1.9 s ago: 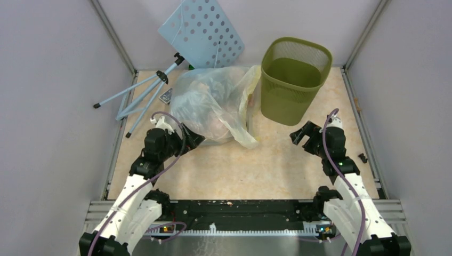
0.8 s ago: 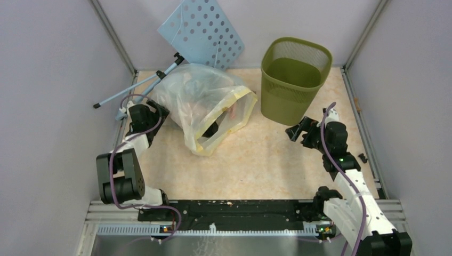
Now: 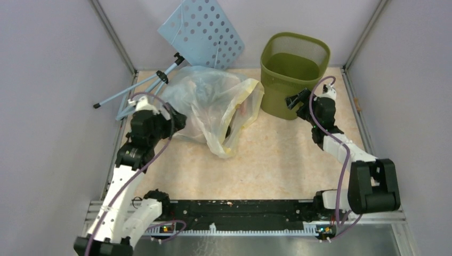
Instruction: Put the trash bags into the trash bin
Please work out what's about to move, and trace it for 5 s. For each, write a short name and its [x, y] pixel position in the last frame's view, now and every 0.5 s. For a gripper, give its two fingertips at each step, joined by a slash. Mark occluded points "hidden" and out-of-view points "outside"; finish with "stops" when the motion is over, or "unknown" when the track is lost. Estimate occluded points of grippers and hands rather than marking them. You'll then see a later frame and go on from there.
large translucent plastic bag with yellow rim: [211, 107] [203, 107] [202, 107] [201, 107] [201, 107] [203, 107] [203, 106] [206, 107] [215, 103] stops
pink trash bag: [238, 112] [237, 111] hidden hidden hidden [235, 107] [236, 106] [251, 106] [268, 110] [255, 140] [256, 151]
robot's left gripper: [169, 125]/[185, 117] [213, 120]/[234, 125] [222, 118]/[237, 126] [213, 112]/[218, 114] [221, 105]/[221, 105] [216, 105]/[216, 105] [214, 101]/[214, 101] [222, 102]/[222, 102] [230, 85]/[230, 85] [229, 89]/[241, 89] [231, 111]/[246, 115]
robot's right gripper: [287, 98]/[300, 107] [288, 95]/[301, 104] [298, 101]/[313, 108] [298, 116]/[311, 122] [265, 126]/[275, 126] [245, 106]/[254, 107] [240, 100]/[240, 100] [256, 104]/[256, 104] [275, 113]/[275, 113] [262, 130]/[269, 129] [265, 147]/[275, 146]

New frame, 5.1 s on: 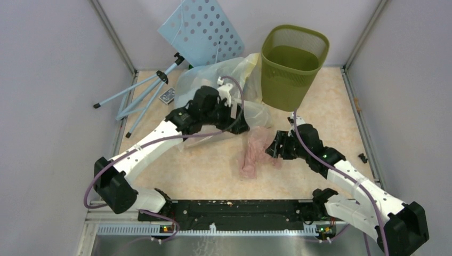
pink trash bag: [258, 151] [260, 150] [259, 151] [254, 153] [244, 154] [242, 151] [244, 139] [255, 144] [241, 155] [242, 156] [256, 143]
robot's left gripper: [233, 123]/[249, 128] [229, 159]/[244, 164] [234, 162]/[244, 162] [221, 162]/[221, 162] [199, 157]/[199, 157] [199, 152]/[199, 152] [199, 146]/[199, 146] [202, 151]/[213, 147] [204, 162]/[217, 159] [210, 174]/[210, 174] [227, 146]/[227, 146]
robot's right gripper: [266, 150]/[276, 150] [276, 151]/[285, 153] [275, 156]/[282, 158] [287, 152]/[287, 152] [304, 142]/[305, 142] [296, 131]/[296, 131] [307, 117]/[307, 117] [299, 118]/[299, 118] [290, 129]/[290, 129] [289, 131]/[289, 131] [312, 105]/[312, 105]

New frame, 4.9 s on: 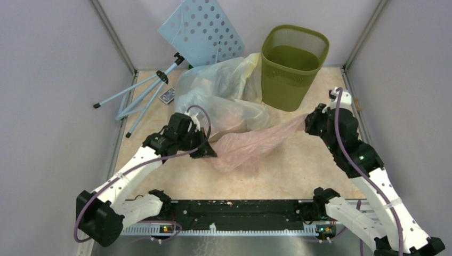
pink trash bag: [255, 145] [259, 133] [260, 123] [254, 114] [247, 111] [236, 111] [238, 111] [245, 120] [244, 119] [244, 122] [245, 127]
robot's left gripper: [216, 156]/[216, 156] [231, 132]/[231, 132] [231, 116]/[231, 116] [224, 108]/[224, 108] [220, 106]/[220, 106] [191, 91]/[191, 91] [185, 89]/[185, 89] [202, 96]/[202, 96] [201, 103]/[201, 103] [201, 103]/[201, 103] [202, 107]/[204, 97]
robot's right gripper: [306, 116]/[306, 116] [293, 118]/[309, 119] [280, 138]/[296, 137] [257, 151]/[268, 147] [254, 145]/[254, 145] [286, 147]/[287, 147] [305, 142]/[305, 142] [270, 130]/[283, 127] [218, 136]/[233, 128] [220, 146]/[222, 145] [228, 167]/[232, 164]

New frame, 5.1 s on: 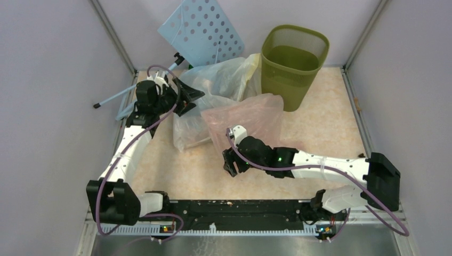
pink trash bag: [246, 129] [247, 134] [249, 135] [251, 135] [244, 135] [232, 138] [228, 137] [205, 138] [213, 145] [225, 152] [224, 148]
green mesh trash bin: [293, 67] [293, 67] [293, 67] [293, 67] [293, 67] [293, 67] [294, 67] [295, 67] [294, 69] [287, 83] [289, 97]
robot's left gripper: [196, 104]/[203, 93] [193, 135]/[204, 129] [213, 154]/[221, 153] [222, 154]/[223, 154] [207, 148]/[207, 148] [192, 137]/[192, 137] [190, 133]/[190, 133] [172, 124]/[172, 124] [181, 125]/[181, 125] [195, 133]/[195, 133] [194, 124]/[194, 124]
robot's right gripper: [224, 166]/[235, 157] [236, 141]/[250, 135] [267, 115]/[281, 117] [273, 112]/[286, 115] [289, 94]/[303, 99] [308, 56]/[321, 64] [307, 59]/[319, 67] [316, 57]/[329, 65] [319, 69]/[321, 70] [328, 80]/[328, 80] [323, 99]/[324, 99]

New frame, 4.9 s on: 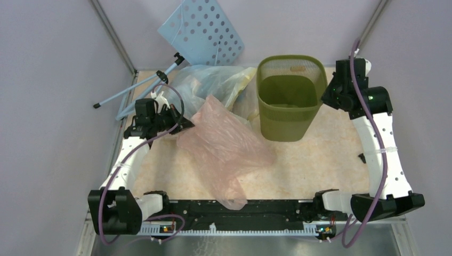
pink trash bag: [224, 148] [223, 147] [223, 147] [226, 145] [247, 128] [278, 116] [284, 116] [287, 102] [280, 93] [275, 89] [275, 90]
green mesh trash bin: [290, 97] [280, 99] stops
robot's left gripper: [194, 124]/[194, 124] [195, 119]/[195, 119] [198, 121]/[198, 121] [205, 119]/[205, 119] [227, 109]/[227, 109] [269, 78]/[269, 78] [257, 59]/[273, 61] [239, 76]/[256, 80] [237, 90]/[252, 95] [230, 81]/[247, 86] [245, 71]/[261, 80]
robot's right gripper: [325, 98]/[325, 99] [304, 97]/[318, 101] [262, 106]/[277, 96] [222, 120]/[233, 104] [243, 105]/[243, 104] [295, 75]/[295, 75] [290, 69]/[290, 69] [280, 80]/[285, 79] [286, 62]/[301, 62] [292, 75]/[307, 73] [283, 87]/[301, 88]

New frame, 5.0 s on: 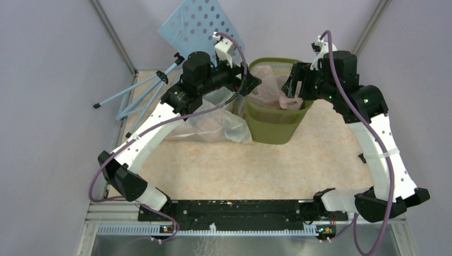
robot's left gripper: [244, 70]/[260, 80] [254, 71]/[258, 73] [255, 71]/[255, 71] [255, 73]/[255, 73] [249, 76]/[249, 76] [233, 71]/[233, 71] [228, 61]/[228, 61] [228, 59]/[228, 59] [236, 71]/[236, 71] [242, 76]/[242, 76] [249, 64]/[249, 64]
robot's right gripper: [283, 88]/[301, 88] [286, 90]/[306, 91] [284, 89]/[299, 97] [278, 86]/[288, 97] [301, 81]/[301, 82] [333, 76]/[333, 76] [328, 68]/[328, 69] [319, 67]/[320, 68] [308, 86]/[309, 87] [306, 91]/[307, 91] [306, 91]/[307, 92]

